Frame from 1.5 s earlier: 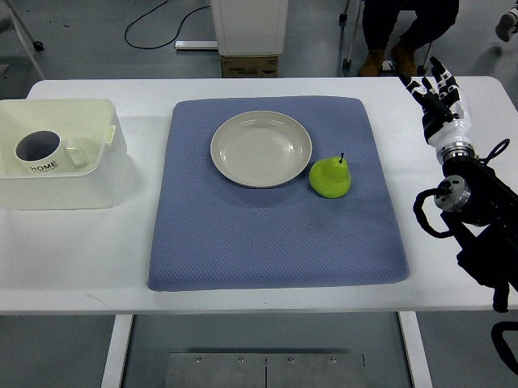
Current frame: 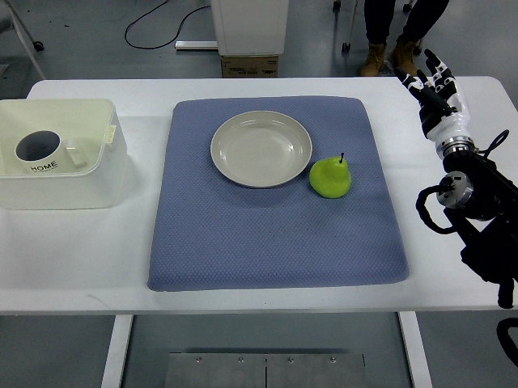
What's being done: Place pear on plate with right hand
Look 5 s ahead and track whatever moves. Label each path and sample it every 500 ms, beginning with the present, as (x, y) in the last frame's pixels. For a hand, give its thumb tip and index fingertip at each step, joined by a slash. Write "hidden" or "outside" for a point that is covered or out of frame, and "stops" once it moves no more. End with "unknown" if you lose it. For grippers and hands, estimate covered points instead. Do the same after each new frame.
green pear: (330, 177) (330, 177) (330, 177) (330, 177) (330, 177) (330, 177) (330, 177) (331, 176) (328, 164) (310, 111) (300, 103)
right robot hand: (396, 70)/(426, 50) (398, 79)/(427, 53) (380, 103)/(406, 67) (357, 131)/(378, 87) (341, 155)/(361, 110) (334, 171)/(353, 128) (323, 180)/(341, 138) (315, 186)/(334, 147) (314, 168)/(330, 137) (296, 116)/(313, 82) (284, 108)/(302, 76)

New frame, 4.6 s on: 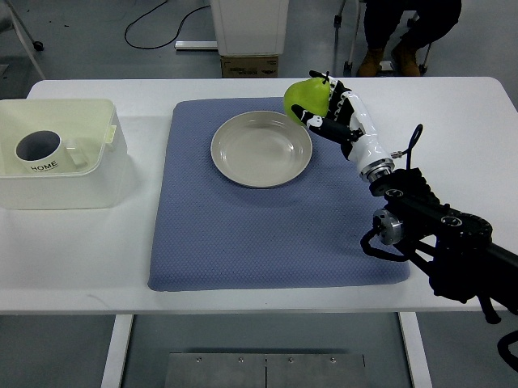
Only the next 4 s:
green pear: (307, 101) (298, 103) (303, 124) (287, 125) (277, 134) (273, 145) stops
right robot hand: (292, 107)/(310, 72) (283, 108)/(301, 77) (287, 130)/(303, 100) (272, 131)/(286, 100) (263, 141)/(275, 109) (263, 154)/(276, 111) (298, 131)/(318, 98) (332, 108)/(360, 86) (367, 86)/(402, 74)

